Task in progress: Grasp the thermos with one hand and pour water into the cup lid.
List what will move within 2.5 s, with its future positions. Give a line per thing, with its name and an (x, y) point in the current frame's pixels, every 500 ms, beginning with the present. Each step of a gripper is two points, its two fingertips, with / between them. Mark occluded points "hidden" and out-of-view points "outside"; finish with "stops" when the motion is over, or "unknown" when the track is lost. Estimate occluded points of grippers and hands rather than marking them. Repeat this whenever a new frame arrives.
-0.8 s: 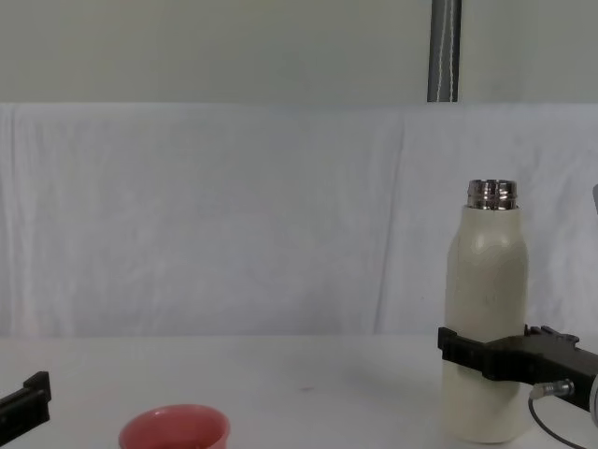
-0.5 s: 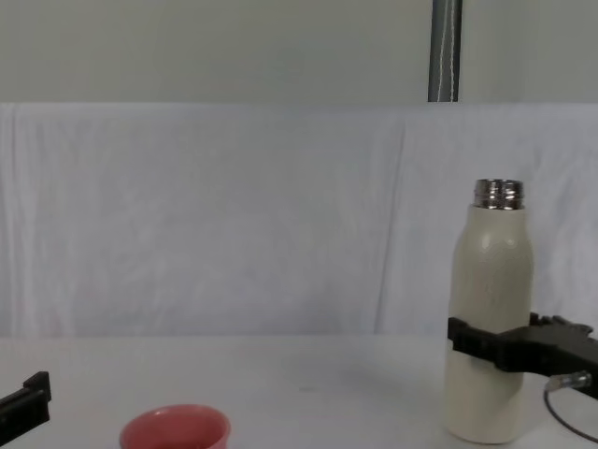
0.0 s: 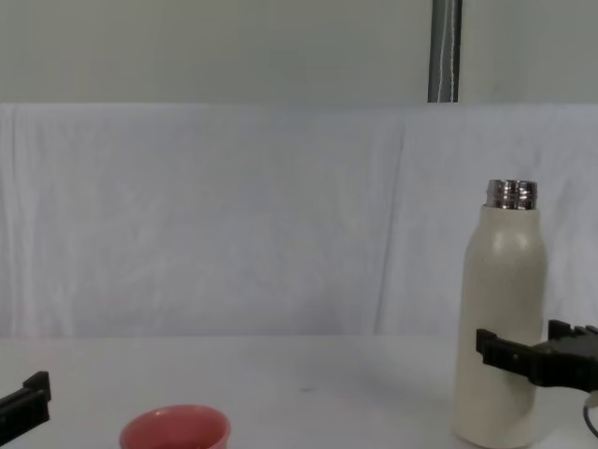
robot's right gripper: (478, 331)/(546, 326) (497, 346)/(568, 339) (517, 305)/(595, 294) (525, 320)/outside (486, 349)/(564, 334) (458, 362)/(532, 345)

